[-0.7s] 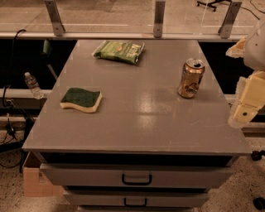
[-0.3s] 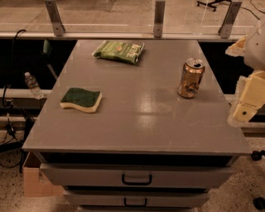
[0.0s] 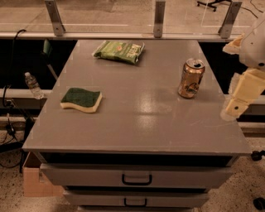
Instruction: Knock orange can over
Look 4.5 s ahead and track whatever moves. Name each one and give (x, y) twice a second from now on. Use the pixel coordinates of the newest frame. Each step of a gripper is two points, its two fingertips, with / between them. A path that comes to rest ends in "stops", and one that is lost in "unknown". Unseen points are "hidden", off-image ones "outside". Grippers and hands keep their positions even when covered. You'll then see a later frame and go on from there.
orange can: (191, 79) (191, 79) (191, 79) (191, 79) (191, 79) (188, 78) (182, 77) (164, 85) (147, 95) (148, 96)
robot gripper: (226, 117)/(224, 49) (210, 110)/(218, 51) (201, 107)/(215, 55) (196, 104)/(210, 58) (190, 104)/(202, 61) (184, 103)/(193, 62) (176, 101)/(179, 60) (160, 89)/(161, 47) (147, 79)/(151, 38) (160, 76)/(166, 36)

